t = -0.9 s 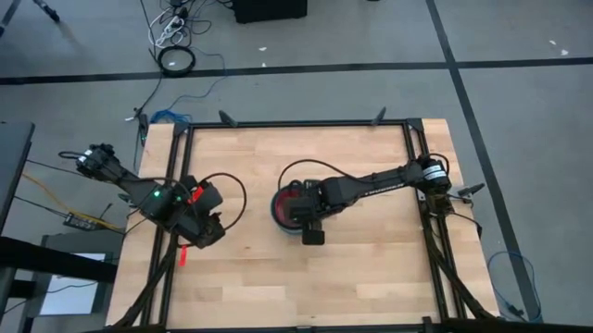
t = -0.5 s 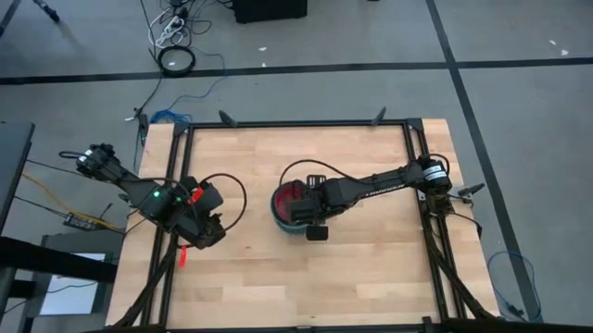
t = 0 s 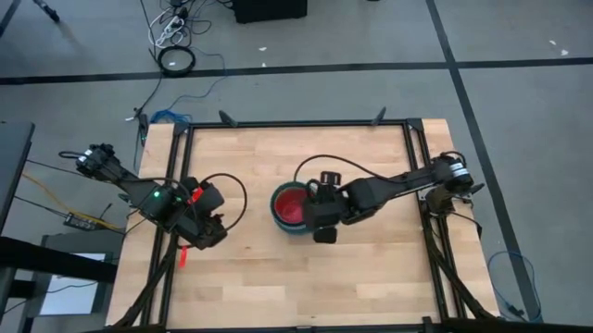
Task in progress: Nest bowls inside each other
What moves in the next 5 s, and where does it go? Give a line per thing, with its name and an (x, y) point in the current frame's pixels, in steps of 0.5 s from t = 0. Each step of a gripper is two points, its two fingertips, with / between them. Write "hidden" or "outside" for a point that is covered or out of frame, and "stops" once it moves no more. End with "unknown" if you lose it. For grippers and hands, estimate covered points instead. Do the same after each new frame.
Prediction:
robot's left gripper: (216, 203)/(223, 214) (243, 209)/(249, 221) (288, 209)/(292, 222) (290, 209)/(293, 221) (289, 216)/(290, 221) (281, 214)/(282, 219) (285, 215)/(285, 222) (265, 195)/(269, 210) (236, 191)/(239, 207) (231, 198)/(232, 212) (230, 203)/(230, 217)
robot's right gripper: (313, 213)/(315, 198) (325, 206)/(330, 193) (340, 175)/(340, 174) (344, 173)/(344, 173) (344, 172)/(344, 172) (344, 172)/(344, 172) (344, 172)/(344, 172) (367, 168)/(370, 164) (381, 200)/(382, 197) stops

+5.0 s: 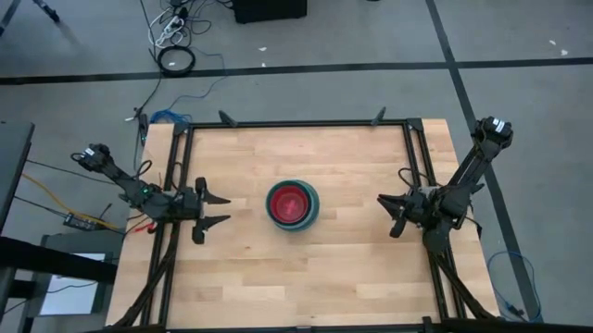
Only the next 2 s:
robot's right gripper: (378, 199)/(379, 196) (374, 224)/(374, 222) (387, 252)/(386, 250) stops

